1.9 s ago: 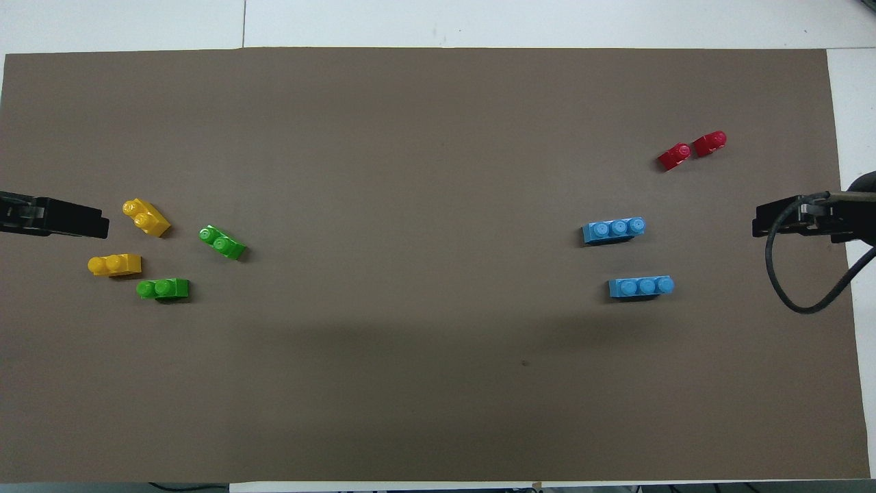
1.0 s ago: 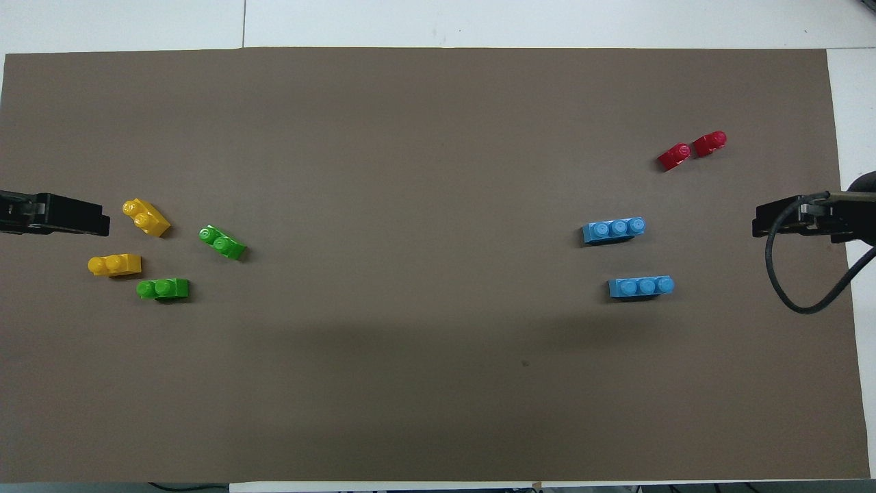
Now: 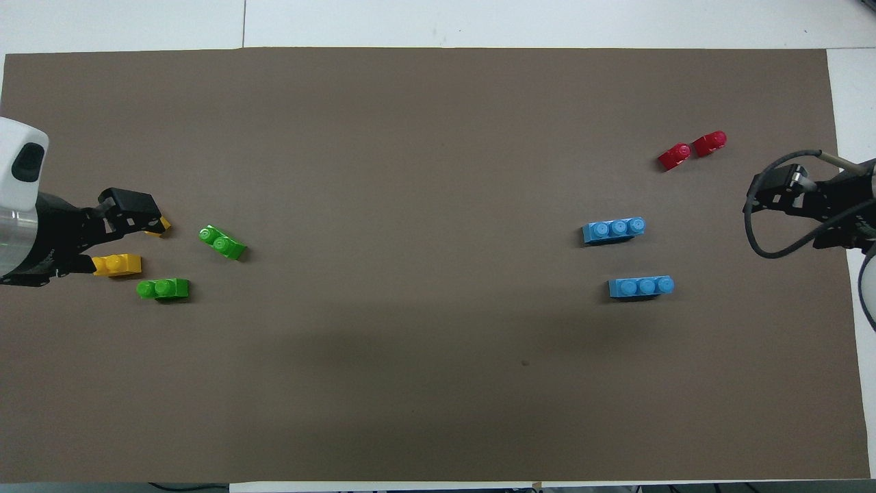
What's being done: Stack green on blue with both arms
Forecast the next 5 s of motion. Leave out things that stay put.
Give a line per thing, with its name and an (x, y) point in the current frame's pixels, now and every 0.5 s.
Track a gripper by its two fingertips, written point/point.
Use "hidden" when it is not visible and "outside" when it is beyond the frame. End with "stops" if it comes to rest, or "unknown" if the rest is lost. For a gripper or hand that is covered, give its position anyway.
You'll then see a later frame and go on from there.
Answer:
robot's left gripper: (155, 224)/(91, 262) (178, 229)/(128, 272) (199, 231)/(161, 277) (203, 223)/(171, 267) (210, 214)/(183, 257) (218, 219)/(193, 261) (223, 221)/(198, 263) (225, 222)/(199, 263) (224, 221)/(199, 261) (223, 221)/(200, 258) (218, 232)/(209, 247)
robot's right gripper: (816, 238)/(749, 205) (733, 244)/(695, 191) (710, 236)/(687, 181) (680, 234)/(663, 181) (663, 241)/(648, 191) (653, 244)/(640, 195) (646, 246)/(635, 199) (639, 250)/(629, 204) (635, 247)/(628, 207) (622, 238)/(618, 221) (619, 236)/(615, 219)

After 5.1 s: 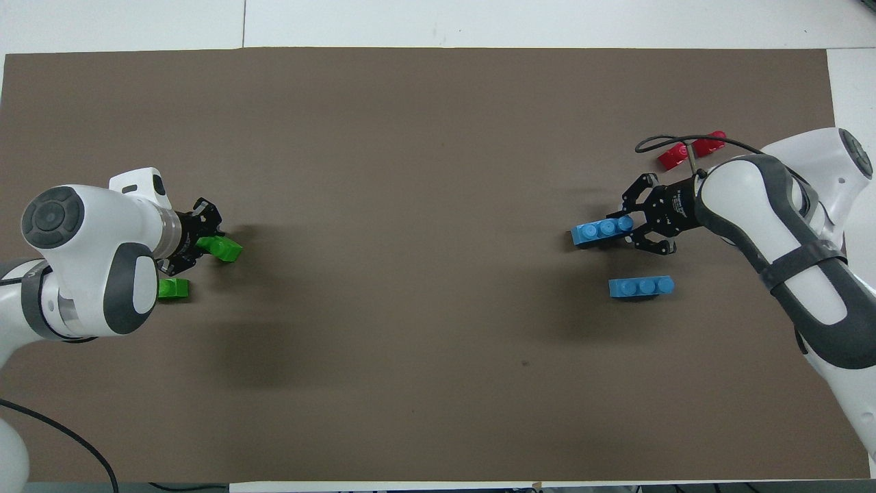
green brick: (219, 248) (212, 232) (211, 212) (243, 214) (272, 219) (313, 233) (360, 251) (393, 267) (415, 275) hidden hidden
long blue brick: (602, 230) (532, 234) (477, 244) (455, 259) (443, 272) stops
robot's left gripper: (218, 231)/(209, 246) (211, 216)/(202, 231) (196, 191)/(187, 209) (223, 197)/(219, 218) (268, 208)/(266, 229) (303, 222)/(300, 243) (348, 237)/(348, 258) (381, 253)/(382, 273) (405, 265)/(408, 285) (424, 272)/(426, 290) (429, 273)/(431, 291)
robot's right gripper: (615, 235)/(610, 218) (545, 241)/(541, 223) (484, 249)/(484, 230) (464, 262)/(465, 244) (452, 282)/(451, 264) stops

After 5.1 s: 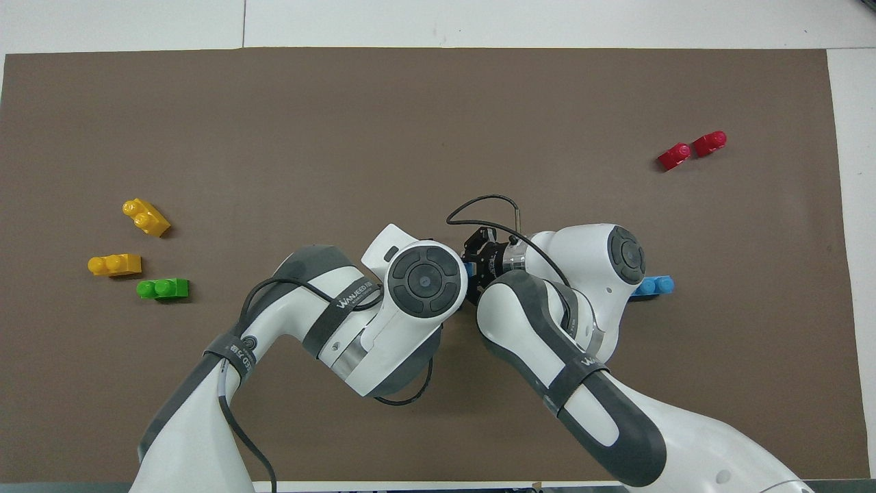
robot's left gripper: (429, 273)/(431, 291) (422, 262)/(425, 281) (427, 260)/(428, 278) (425, 247)/(427, 284) (394, 220)/(392, 276) (328, 183)/(308, 242) (204, 174)/(158, 222) (144, 189)/(76, 214) (106, 201)/(31, 217) (106, 202)/(28, 217) (116, 212)/(39, 226)
robot's right gripper: (457, 280)/(456, 262) (457, 280)/(457, 262) (457, 280)/(457, 262) (457, 280)/(457, 262) (464, 290)/(465, 248) (530, 259)/(528, 207) (619, 236)/(592, 183) (762, 216)/(699, 189) (828, 209)/(750, 200) (855, 212)/(778, 200) (875, 216)/(797, 201)

